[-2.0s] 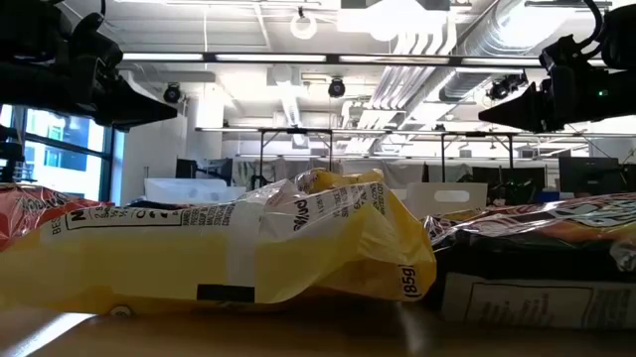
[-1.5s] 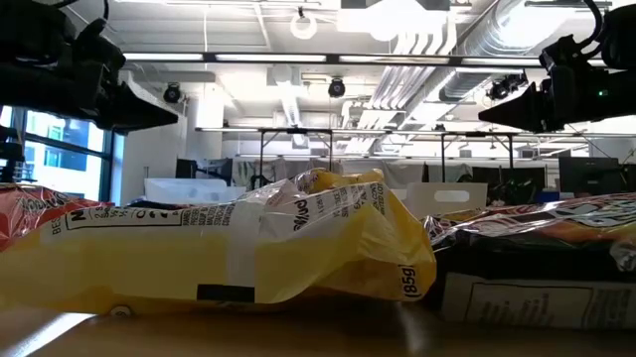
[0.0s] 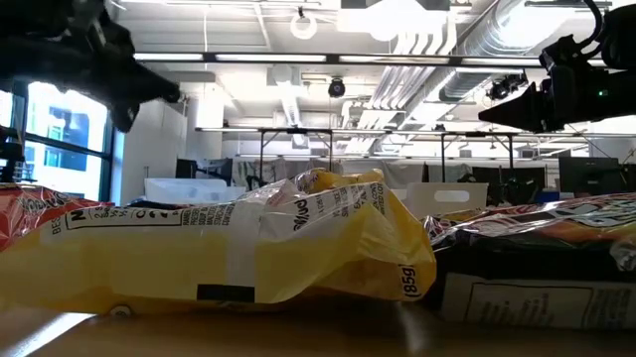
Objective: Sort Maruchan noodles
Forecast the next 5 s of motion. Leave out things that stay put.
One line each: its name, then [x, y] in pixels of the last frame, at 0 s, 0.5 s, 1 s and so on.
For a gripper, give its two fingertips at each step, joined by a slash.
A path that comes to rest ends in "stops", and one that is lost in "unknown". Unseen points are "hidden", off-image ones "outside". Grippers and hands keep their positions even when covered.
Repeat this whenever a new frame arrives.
yellow Maruchan ramen packet: hidden hidden hidden hidden hidden hidden hidden [86, 202] [95, 190] hidden hidden
robot's left gripper: [178, 97]/[178, 97] [151, 127]/[151, 127] [99, 160]/[97, 158] [83, 185]/[75, 179] [92, 195]/[82, 189] [98, 211]/[88, 208] [93, 211]/[90, 210] [76, 189]/[76, 189] [103, 142]/[103, 142] [111, 137]/[110, 137] [100, 161]/[98, 158]

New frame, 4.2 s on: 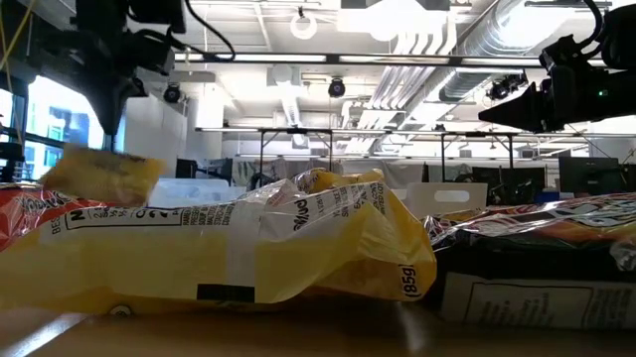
robot's left gripper: [111, 133]/[111, 133] [103, 149]/[100, 148] [95, 166]/[94, 161] [77, 190]/[72, 188] [61, 213]/[55, 210] [57, 207]/[57, 207] [74, 177]/[74, 177] [64, 205]/[62, 203] [68, 213]/[67, 209] [73, 203]/[73, 203] [95, 167]/[95, 167]

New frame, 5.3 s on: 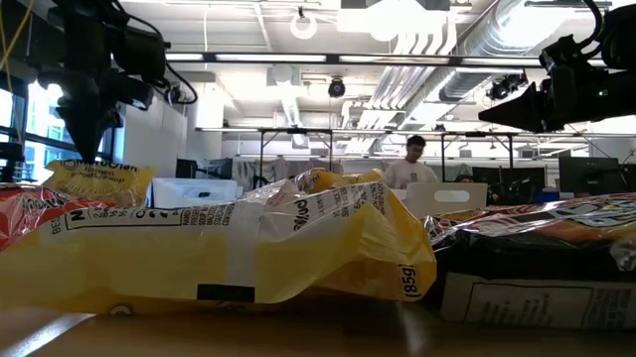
robot's left gripper: [88, 160]/[88, 160] [90, 155]/[90, 155] [90, 153]/[90, 153] [89, 153]/[89, 153] [90, 153]/[90, 153] [89, 153]/[89, 153] [90, 153]/[90, 153] [94, 152]/[94, 152] [94, 149]/[94, 149] [97, 148]/[97, 148] [102, 147]/[101, 147]
robot's right gripper: [479, 118]/[479, 118] [479, 118]/[479, 118] [479, 118]/[479, 118] [479, 118]/[479, 118] [471, 95]/[471, 95] [418, 89]/[418, 89] [299, 93]/[299, 93] [175, 132]/[180, 139] [147, 160]/[164, 172] [152, 150]/[165, 160] [148, 168]/[159, 174]

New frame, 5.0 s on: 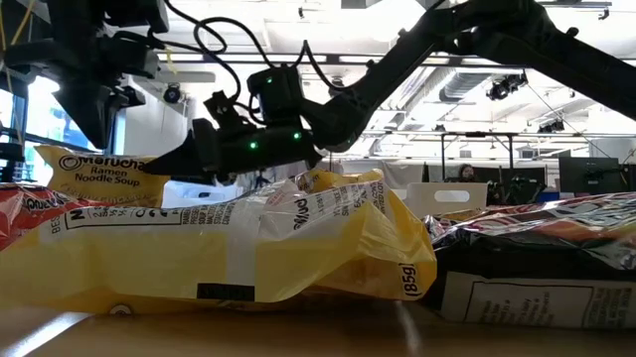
yellow Maruchan ramen packet: [104, 188] [106, 188] [105, 188] [104, 189] [108, 179] [148, 164] [211, 150] [212, 179] [212, 179] [218, 185] [224, 191]
robot's left gripper: [102, 147]/[101, 147] [117, 135]/[110, 128] [126, 160]/[111, 161] [122, 173]/[108, 177] [110, 162]/[108, 162] [165, 119]/[164, 119] [215, 138]/[214, 138] [213, 166]/[213, 166] [215, 166]/[215, 166] [223, 172]/[223, 173] [226, 181]/[224, 182]
robot's right gripper: [148, 168]/[159, 174] [150, 168]/[155, 170] [152, 168]/[154, 169] [152, 168]/[155, 169] [157, 142]/[161, 145] [230, 125]/[230, 125] [332, 63]/[332, 63] [348, 73]/[348, 73] [347, 67]/[347, 67] stops

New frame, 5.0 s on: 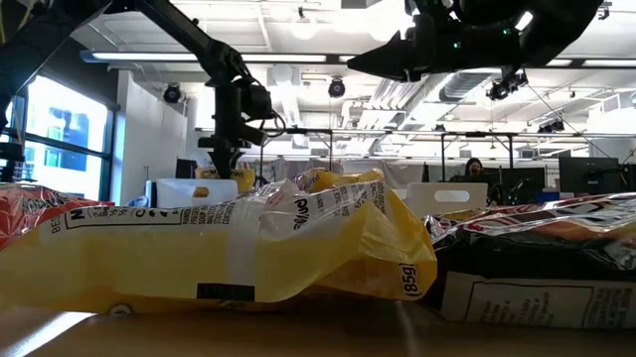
robot's left gripper: [226, 181]/[224, 182] [228, 179]/[223, 181] [224, 177]/[220, 180] [228, 154]/[225, 157] [233, 137]/[231, 137] [202, 185]/[195, 188] [197, 199]/[190, 202] [195, 208]/[192, 209] [214, 179]/[214, 179] [217, 169]/[217, 169] [208, 172]/[208, 174]

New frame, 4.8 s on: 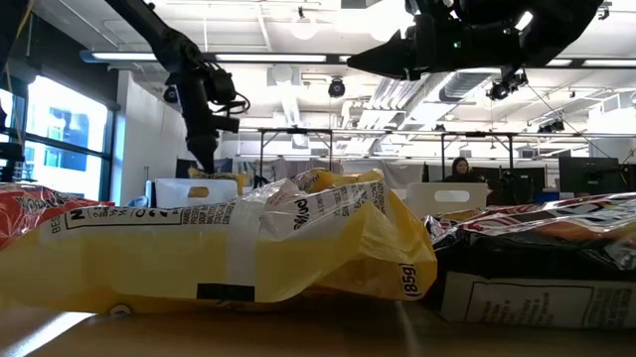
robot's left gripper: [210, 173]/[210, 174] [209, 169]/[209, 171] [211, 170]/[211, 170] [208, 181]/[208, 181] [246, 143]/[246, 143] [294, 116]/[294, 116] [291, 108]/[291, 108] [291, 106]/[291, 106] [292, 129]/[292, 129] [298, 121]/[298, 121] [301, 112]/[301, 112]
robot's right gripper: [347, 63]/[347, 63] [347, 63]/[347, 63] [347, 63]/[347, 63] [347, 64]/[347, 64] [343, 101]/[343, 101] [330, 110]/[330, 110] [331, 86]/[331, 86] [334, 79]/[334, 79] [333, 98]/[333, 98] [392, 85]/[392, 85] [403, 108]/[403, 108]

